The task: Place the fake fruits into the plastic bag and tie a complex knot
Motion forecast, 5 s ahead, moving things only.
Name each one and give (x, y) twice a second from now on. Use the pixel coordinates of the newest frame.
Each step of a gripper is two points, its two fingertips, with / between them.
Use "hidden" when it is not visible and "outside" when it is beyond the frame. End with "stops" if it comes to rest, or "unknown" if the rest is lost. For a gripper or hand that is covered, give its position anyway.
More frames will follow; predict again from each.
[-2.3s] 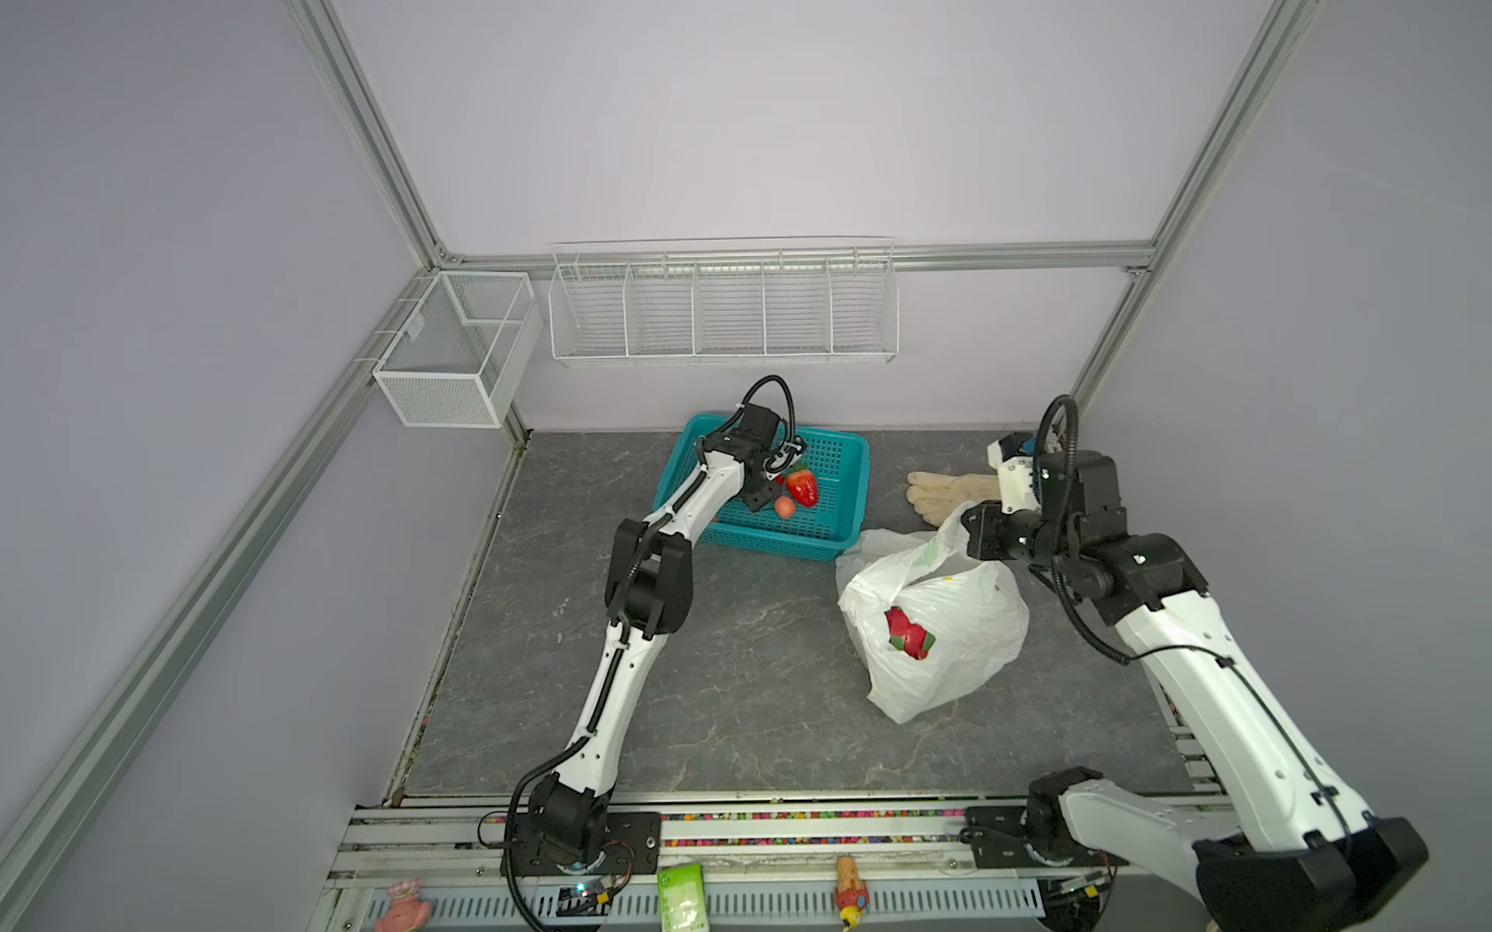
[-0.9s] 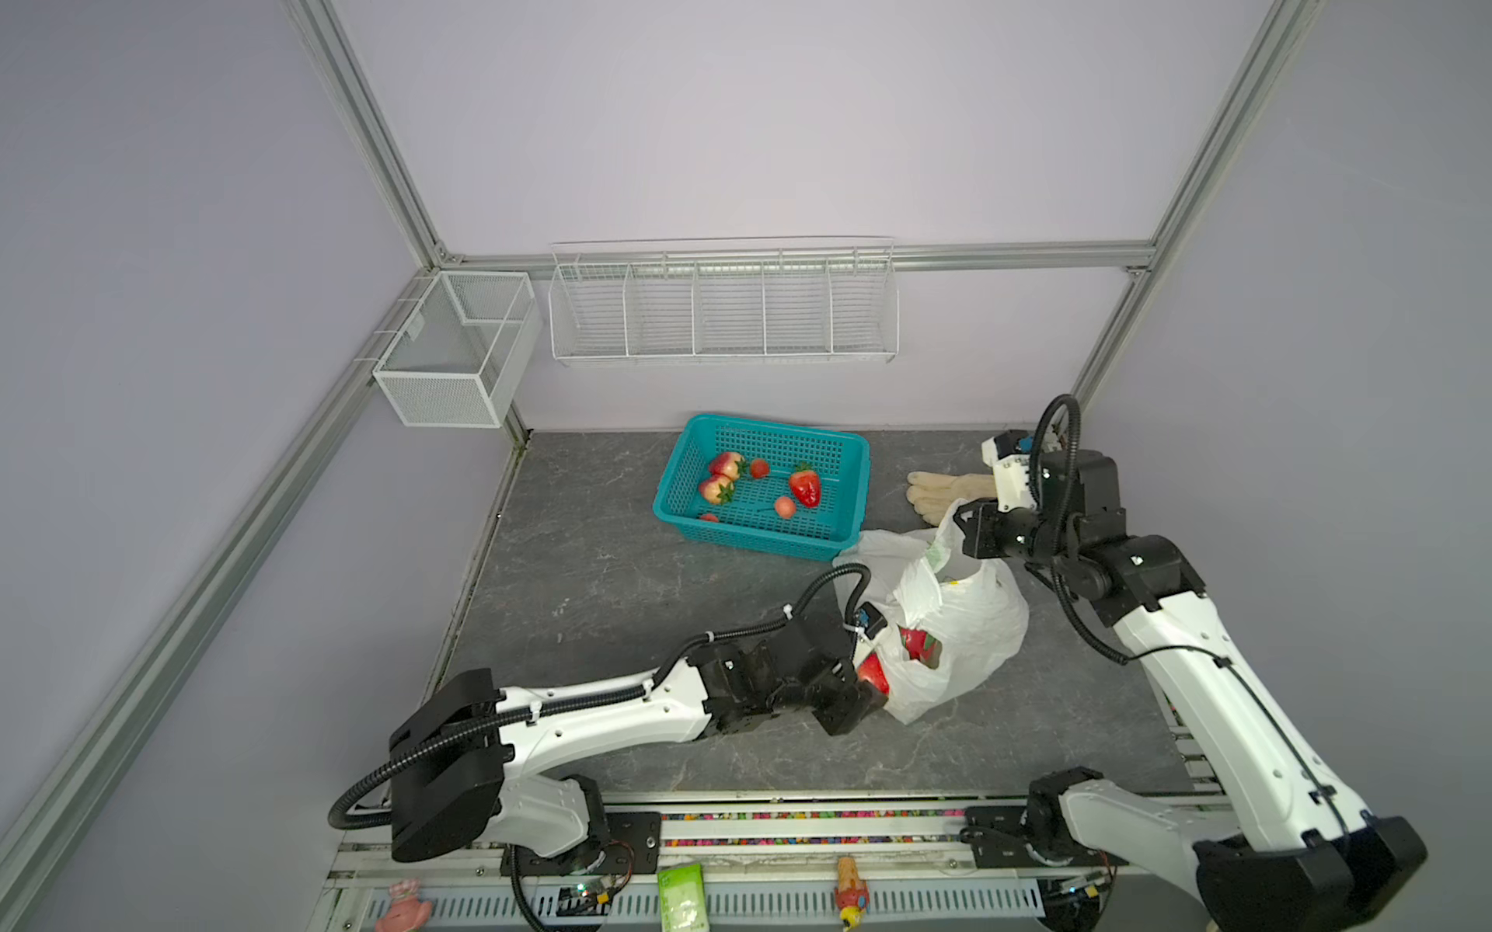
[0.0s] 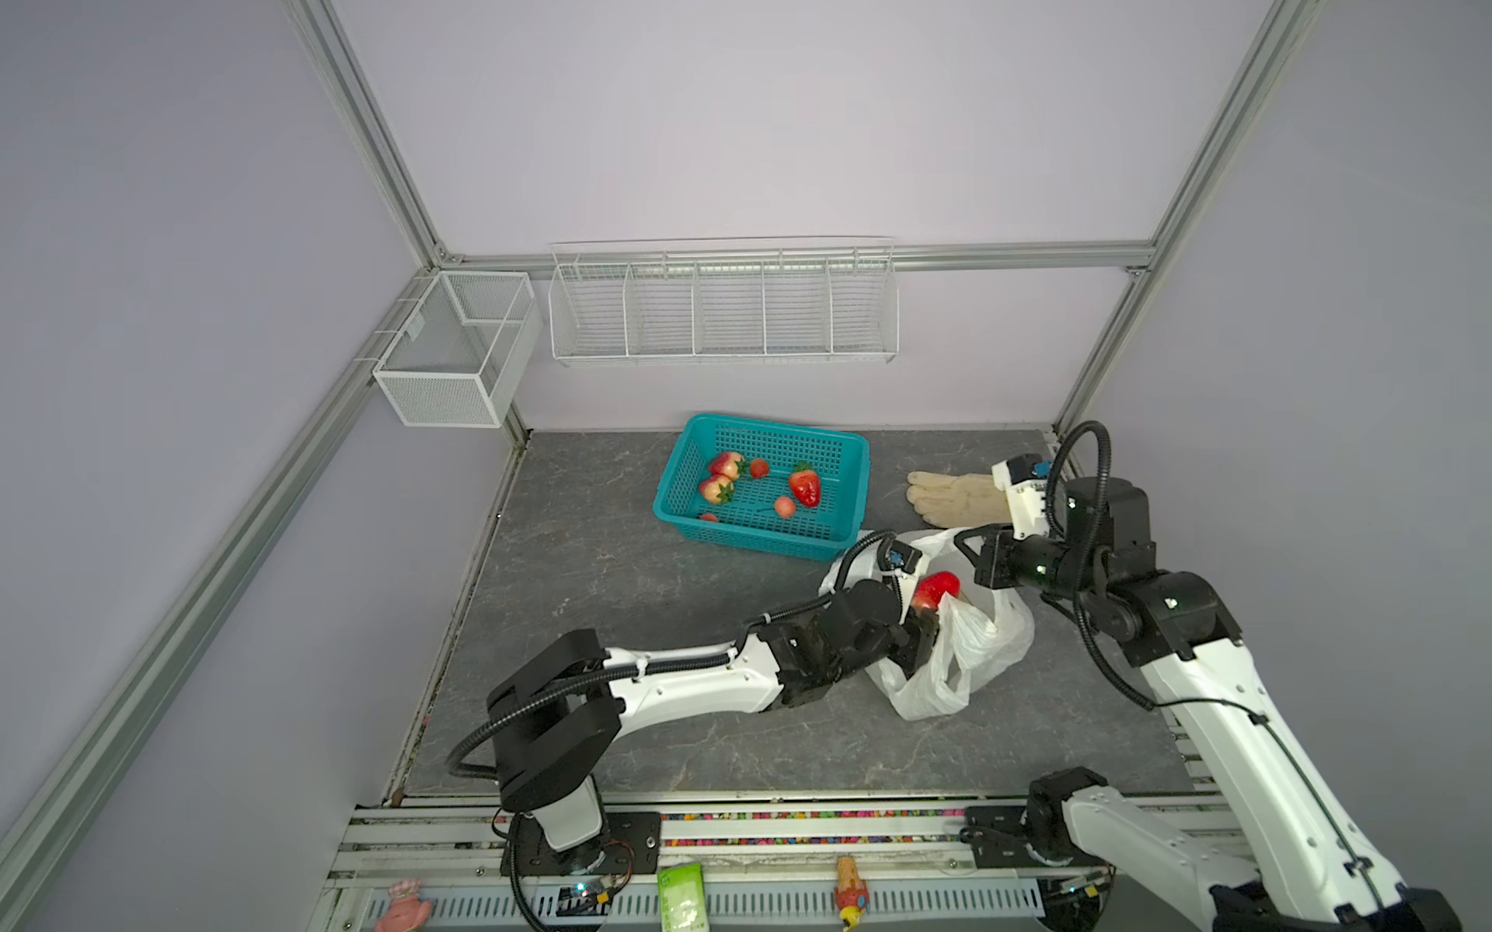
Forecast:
bright red fruit: (935, 589) (902, 582) hidden hidden hidden hidden hidden hidden hidden hidden hidden
left gripper: (937, 617)/(923, 576) (907, 609)/(897, 569) (894, 610)/(884, 571) (868, 646)/(857, 602) (835, 643)/(813, 602) (756, 530)/(756, 498) (795, 506)/(797, 480) (796, 510)/(797, 487) (794, 516)/(796, 495) (794, 510)/(794, 489) (776, 513)/(781, 492)

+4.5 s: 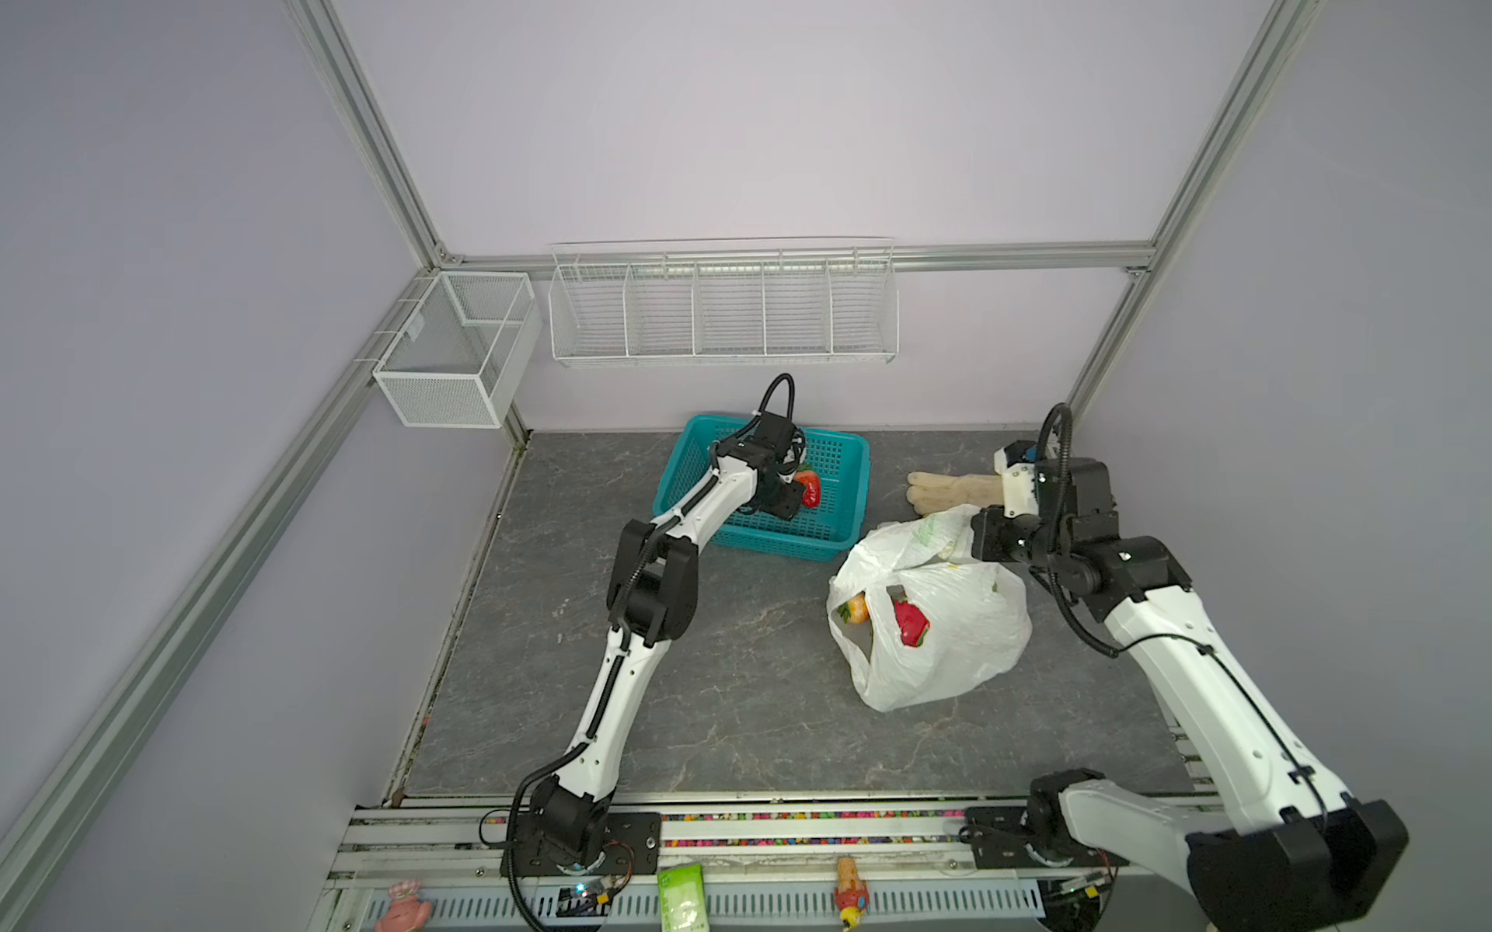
small pink peach: hidden hidden (789, 563) (831, 589) (868, 584) (907, 578) hidden hidden hidden hidden hidden
left gripper: (795, 510)/(795, 489) (777, 512)/(782, 491) (785, 587)/(793, 562) (830, 616)/(836, 587) (871, 612)/(873, 582) (907, 607)/(910, 576) (890, 619)/(888, 586) (843, 632)/(817, 595) (754, 522)/(758, 488) (802, 499)/(802, 471) (818, 496)/(817, 471)

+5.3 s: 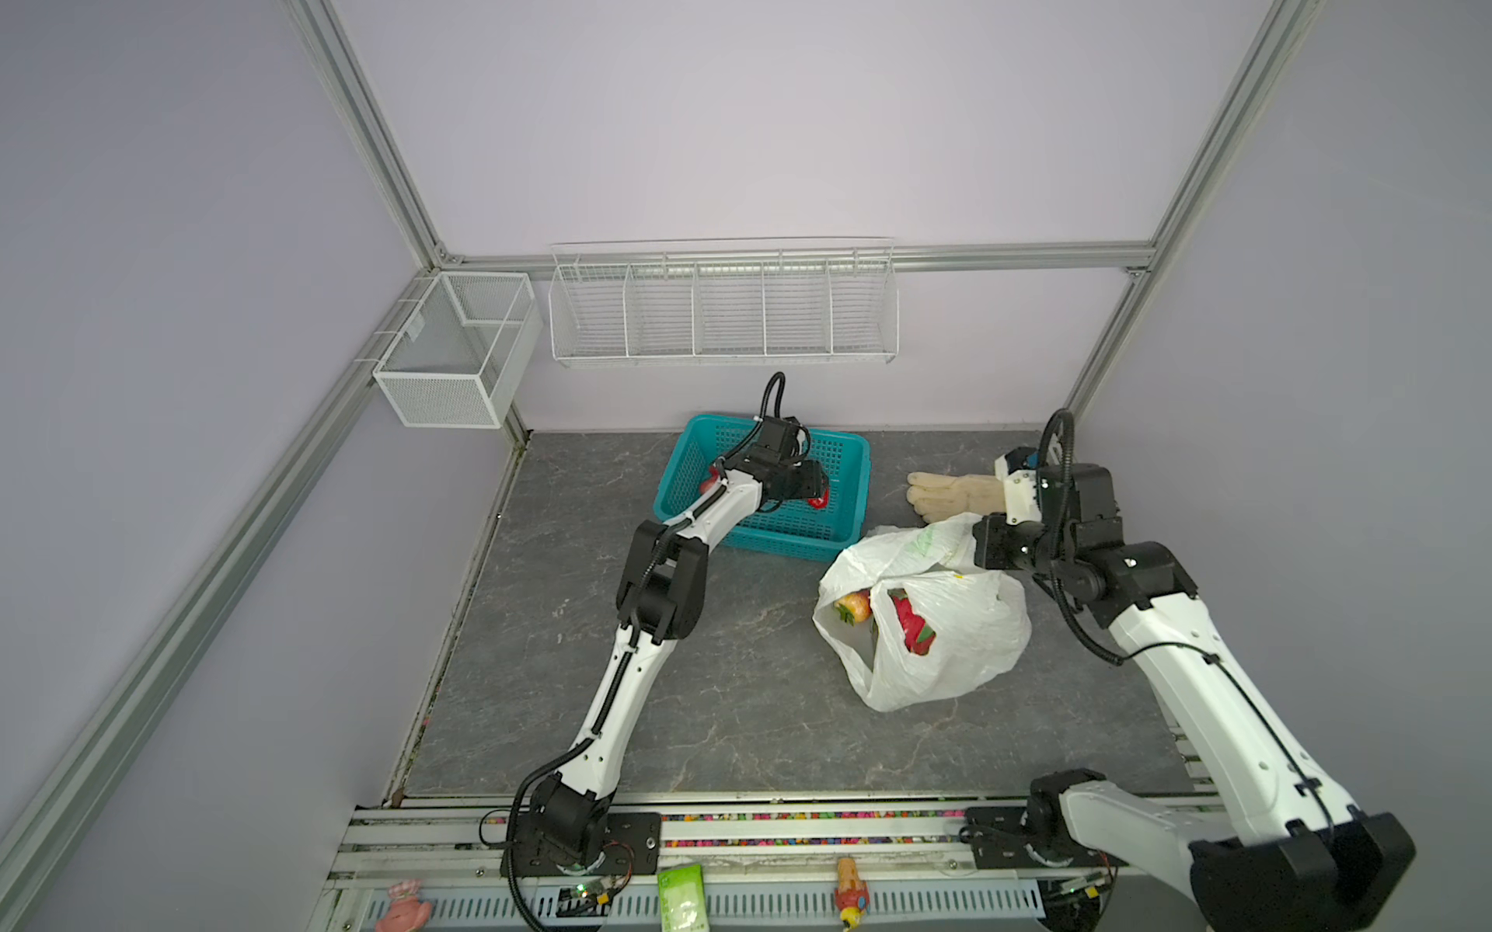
large red strawberry: (814, 489) (796, 482) (810, 588) (834, 644) (874, 601) hidden hidden (870, 569) (862, 574) (853, 580) (849, 582)
left gripper: (823, 496)/(818, 471) (800, 496)/(799, 465) (815, 605)/(812, 568) (840, 666)/(836, 625) (884, 622)/(877, 585) (914, 594)/(909, 559) (904, 582)/(896, 548) (874, 606)/(872, 568) (808, 588)/(809, 551) (734, 557)/(737, 524) (732, 496)/(737, 473)

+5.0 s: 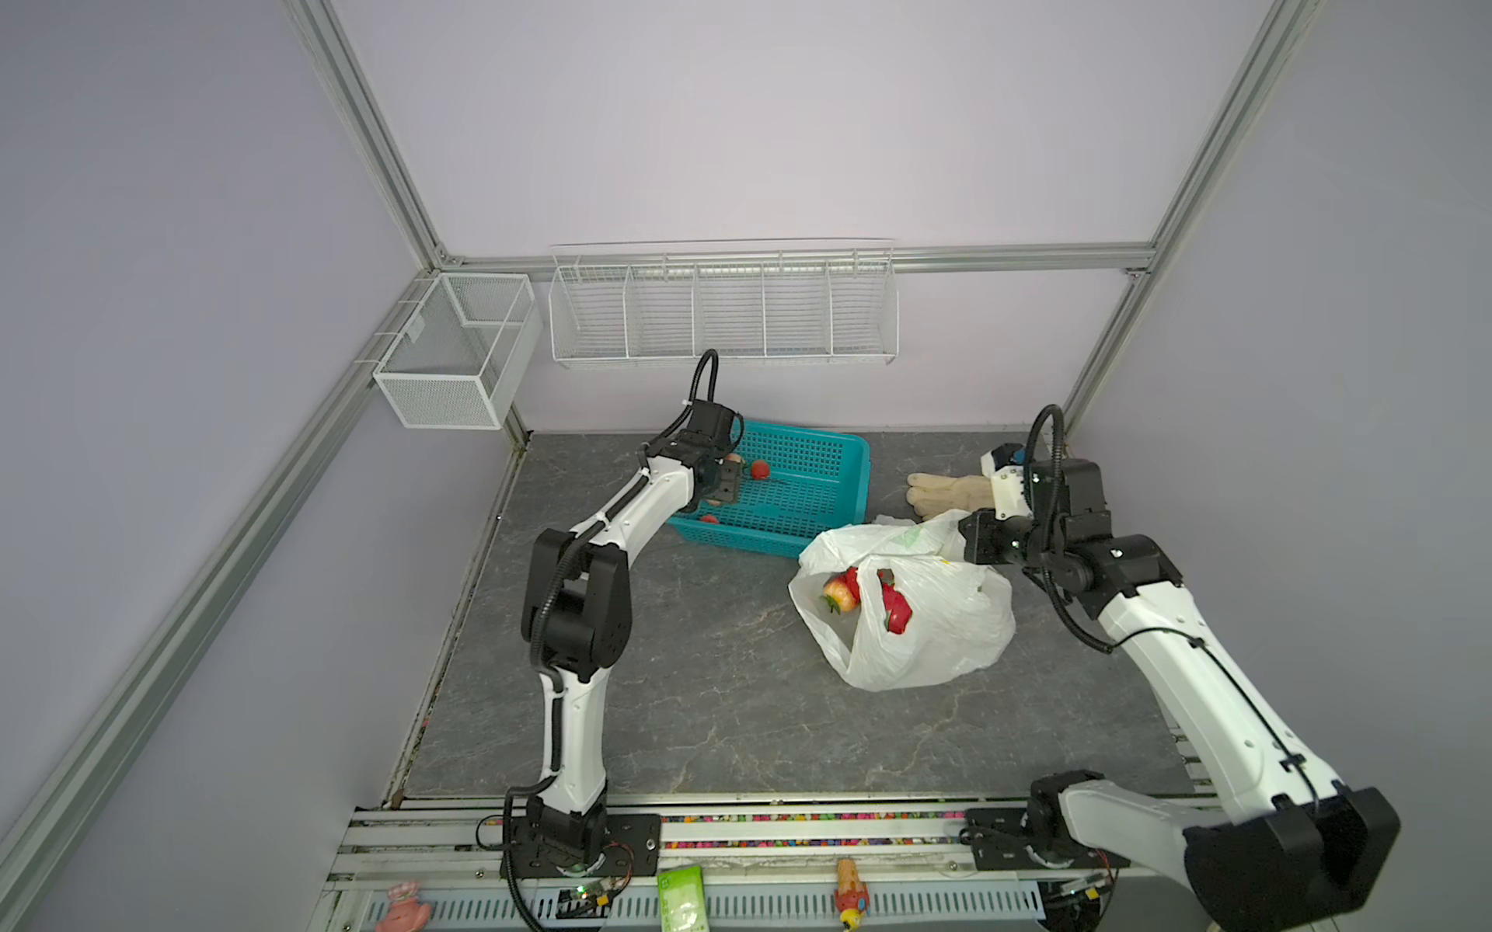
left gripper: (732, 496)/(737, 473) (725, 517)/(709, 510) (723, 519)/(707, 512) (724, 517)/(708, 510) (724, 507)/(718, 491) (755, 530)/(757, 507) (809, 579)/(811, 553) (852, 603)/(854, 576) (879, 592)/(879, 564) (874, 598)/(874, 569) (868, 604)/(868, 573)

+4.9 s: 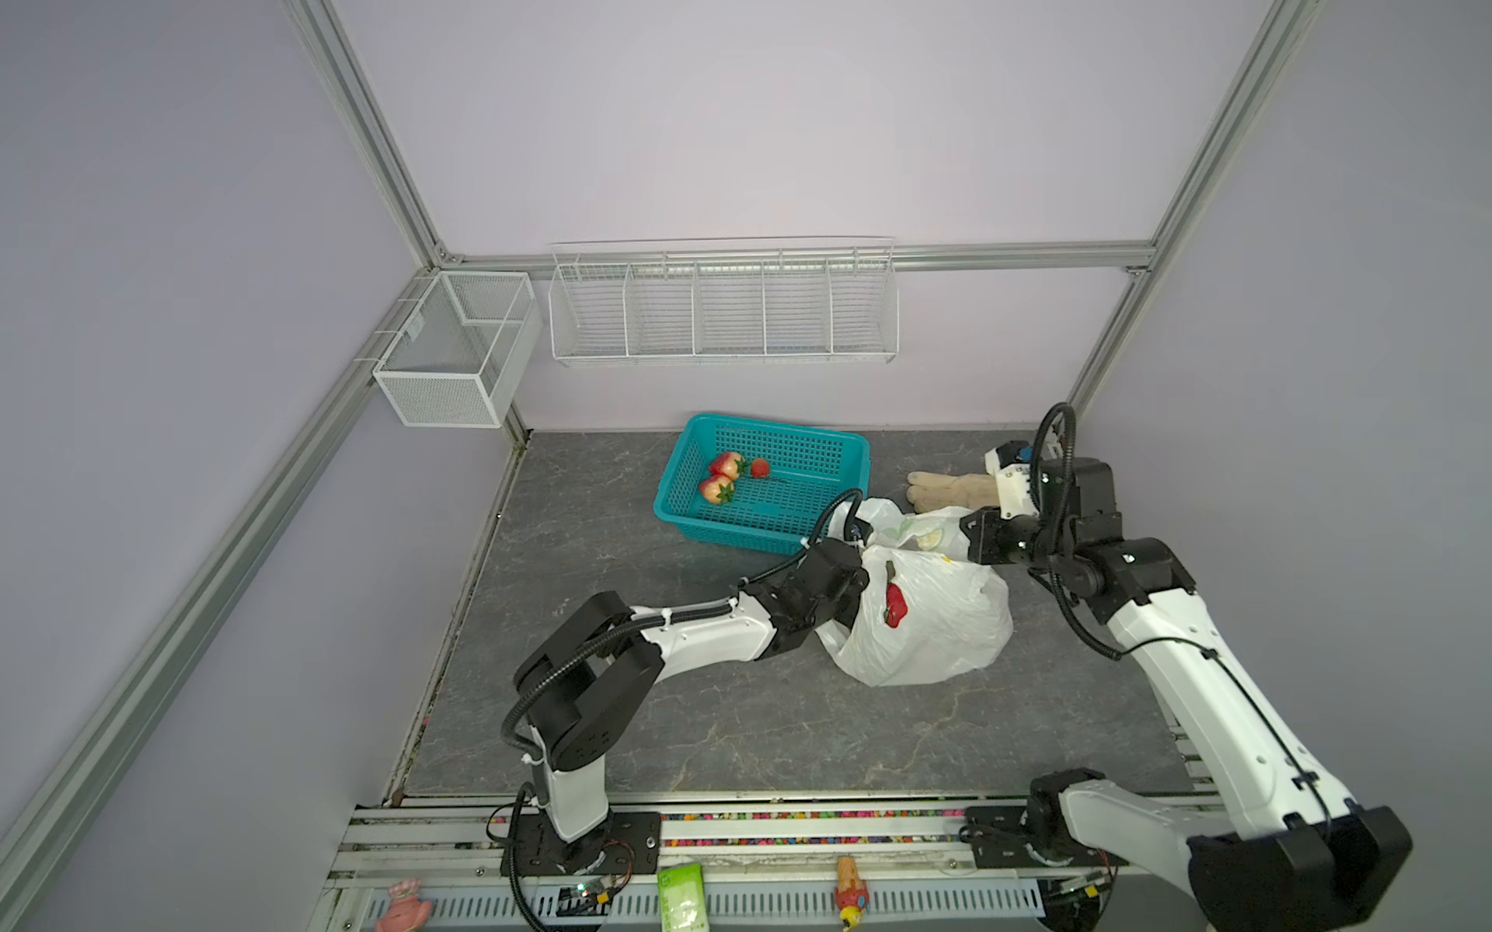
left gripper: (870, 603)/(870, 573) (863, 606)/(860, 573) (877, 607)/(872, 574) (882, 608)/(876, 576) (852, 610)/(850, 577) (813, 607)/(811, 574) (759, 600)/(753, 565) (738, 573)/(733, 541) (741, 534)/(739, 506) (743, 504)/(741, 478) (737, 506)/(728, 481)

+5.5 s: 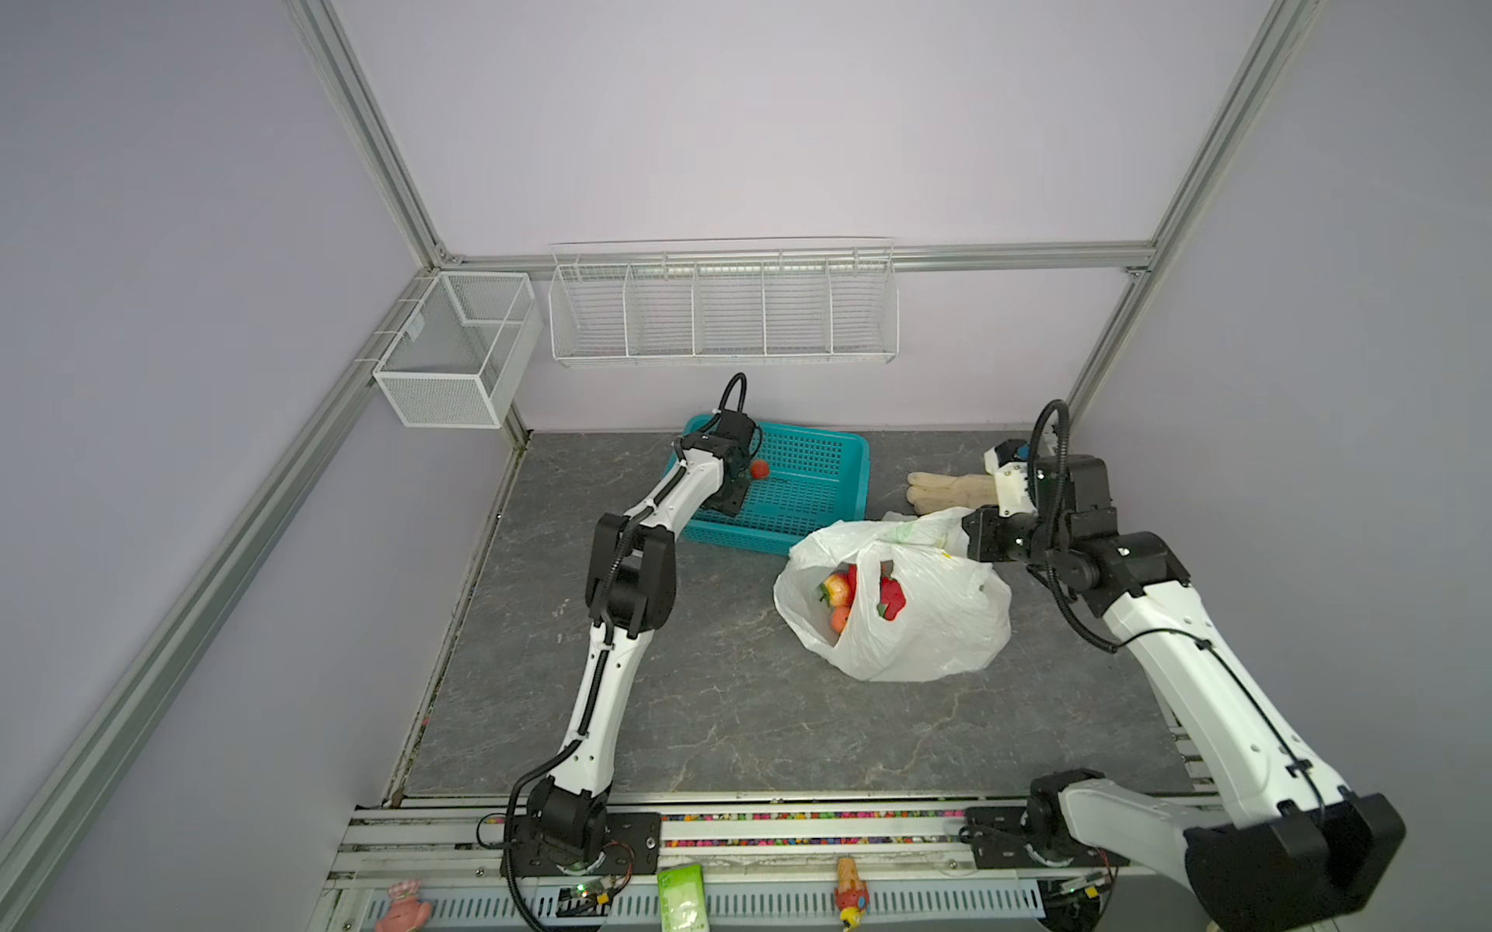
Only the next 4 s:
red-yellow apple: hidden hidden (720, 527) (811, 608) hidden (832, 592) (832, 593) (832, 596) hidden
left gripper: (732, 508)/(716, 485) (730, 517)/(717, 490) (725, 552)/(723, 515) (818, 634)/(807, 594) (853, 607)/(848, 566) (849, 610)/(840, 571) (809, 609)/(814, 576) (808, 572)/(825, 546) (811, 555)/(828, 535)
right gripper: (961, 520)/(963, 529) (961, 520)/(963, 529) (961, 520)/(963, 529) (958, 520)/(961, 529) (962, 517)/(964, 527) (963, 517)/(965, 527) (957, 516)/(960, 525) (949, 511)/(953, 520) (906, 486)/(911, 495)

